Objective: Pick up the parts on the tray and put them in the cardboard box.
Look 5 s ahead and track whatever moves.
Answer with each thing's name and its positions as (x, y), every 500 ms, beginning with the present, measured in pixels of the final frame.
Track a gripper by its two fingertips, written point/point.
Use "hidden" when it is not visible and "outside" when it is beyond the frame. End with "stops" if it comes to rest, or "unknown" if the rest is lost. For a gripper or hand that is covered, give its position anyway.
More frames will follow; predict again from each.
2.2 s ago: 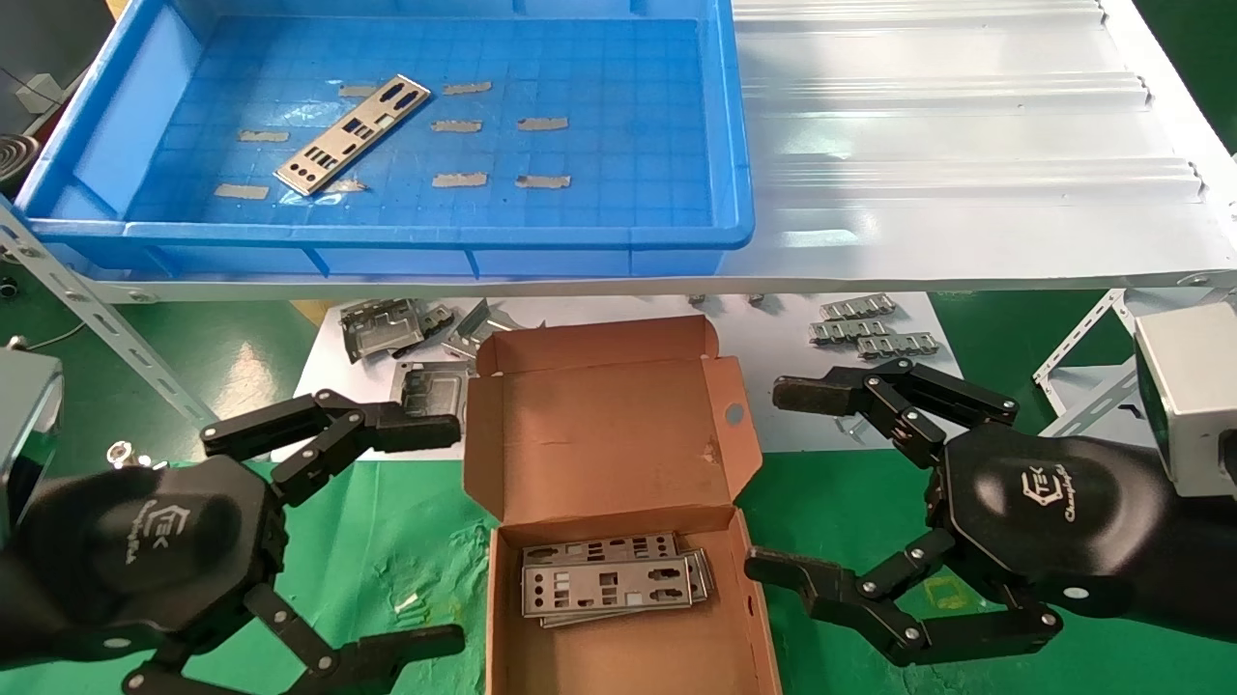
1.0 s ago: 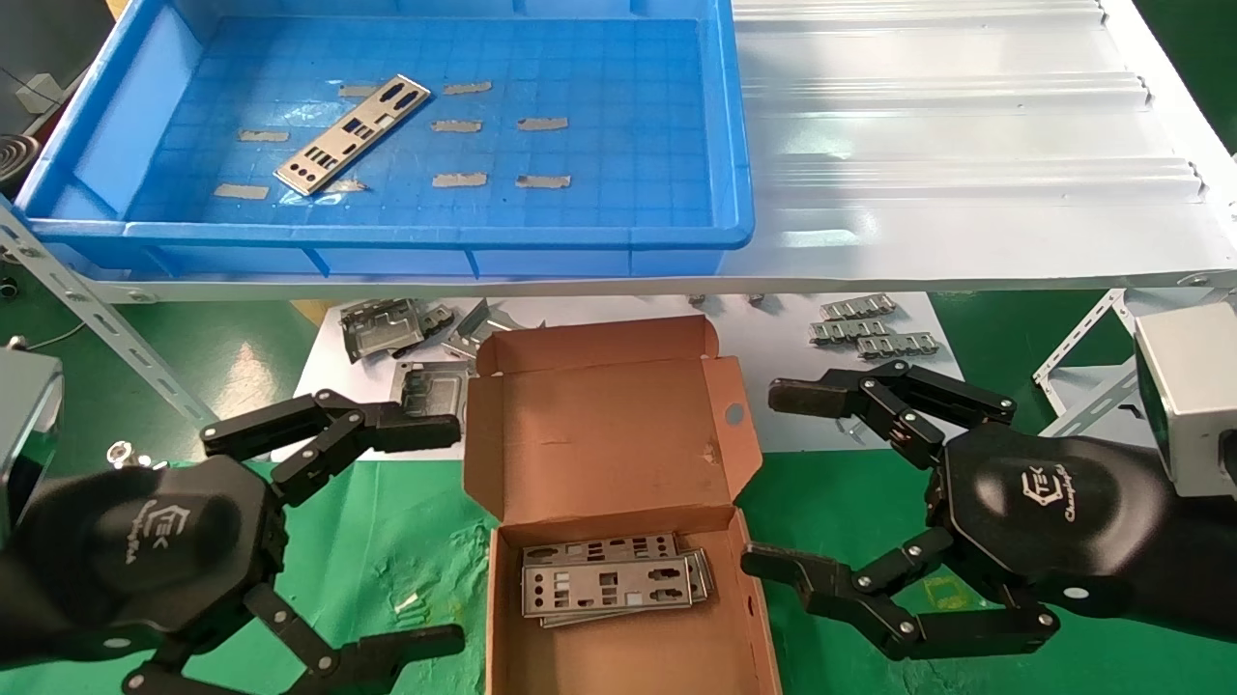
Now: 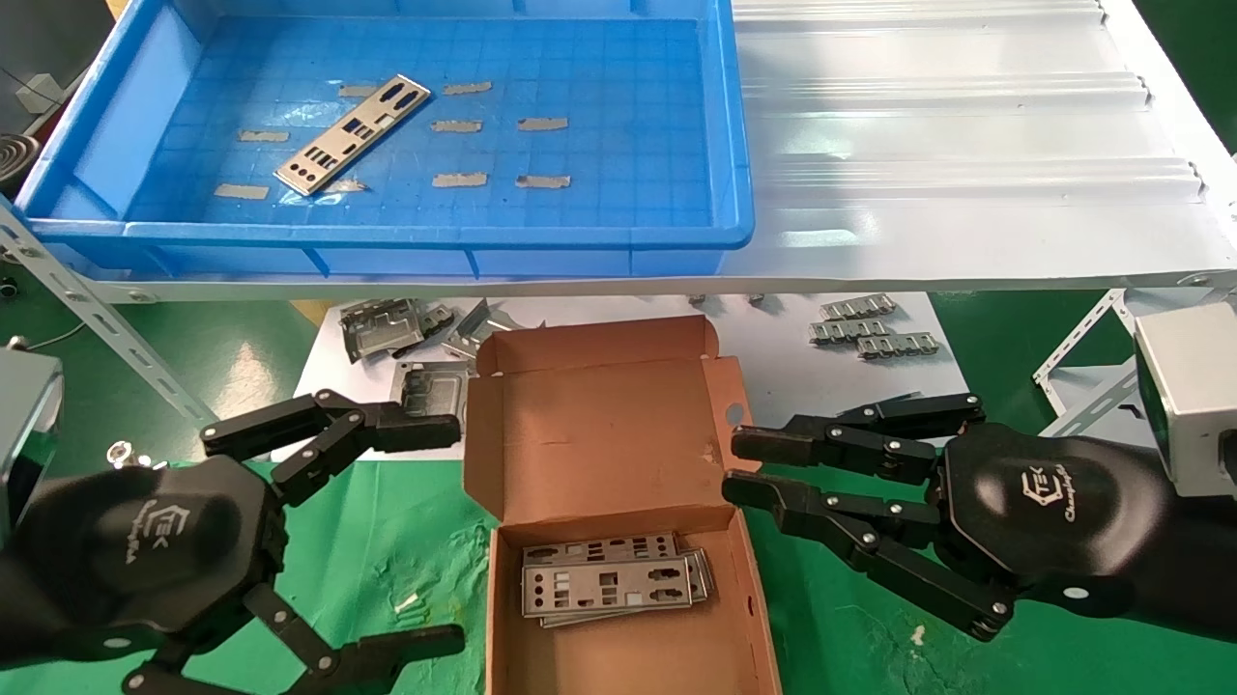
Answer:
metal I/O shield plate: (354, 135) (354, 135) (354, 135) (354, 135) (354, 135) (354, 135) (355, 135) (362, 133) (379, 112) (446, 58) (546, 268)
robot's left gripper: (447, 619)/(447, 452) (456, 505)/(443, 361) (461, 188)/(417, 106) (449, 138)/(399, 69) (427, 130)/(372, 69) (424, 140)/(367, 88) (419, 136)/(362, 96) (413, 132)/(375, 105) (419, 81)/(396, 65) (491, 60)/(473, 35) (568, 279)/(560, 243)
robot's right gripper: (729, 490)/(736, 433) (728, 467)/(730, 453) (728, 464)/(729, 456) (728, 464)/(729, 456) (728, 465)/(729, 455) (728, 481)/(733, 440) (736, 521)/(749, 410) (751, 551)/(766, 392) (757, 560)/(772, 387) stops

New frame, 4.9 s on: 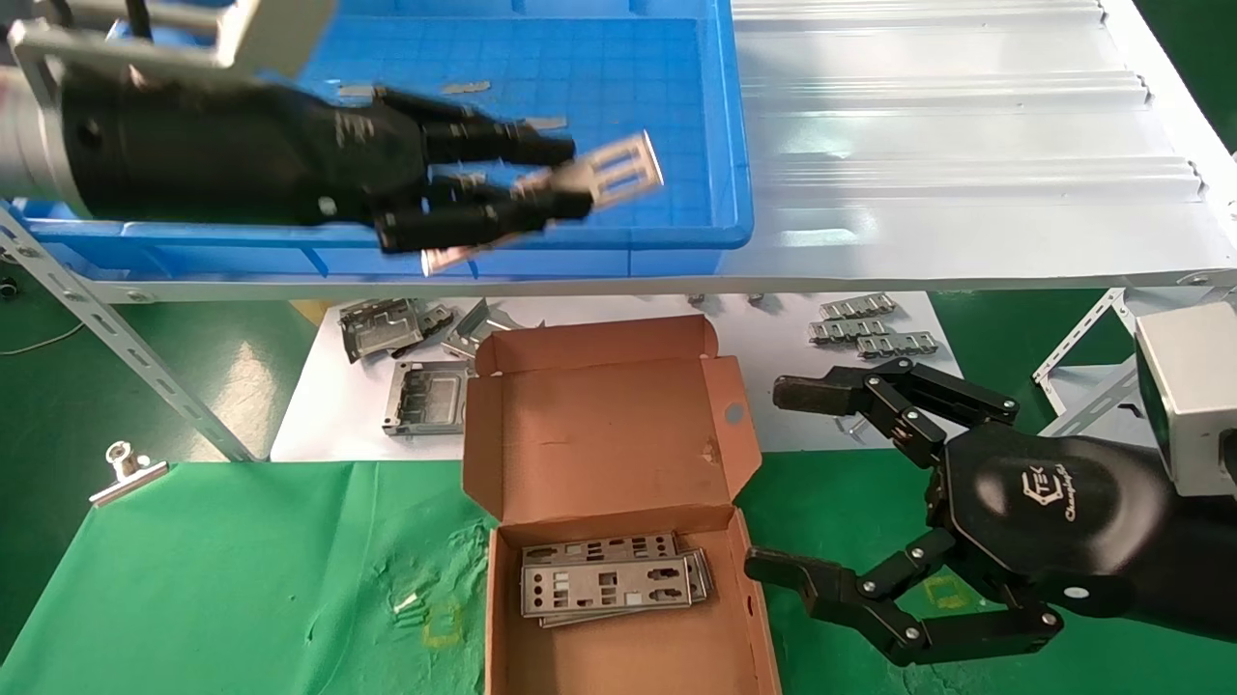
metal I/O shield plate: (535, 205) (590, 523) (599, 575) (599, 575) (601, 653) stops
robot's left gripper: (558, 215)/(548, 181) (600, 505)/(596, 469) (617, 579)/(611, 545) (625, 599)/(620, 559) (630, 598)/(617, 527) (629, 589)/(604, 491) (610, 584)/(585, 478) (570, 575)/(549, 459) (525, 579)/(510, 448) (474, 602)/(468, 448) (441, 627)/(442, 455)

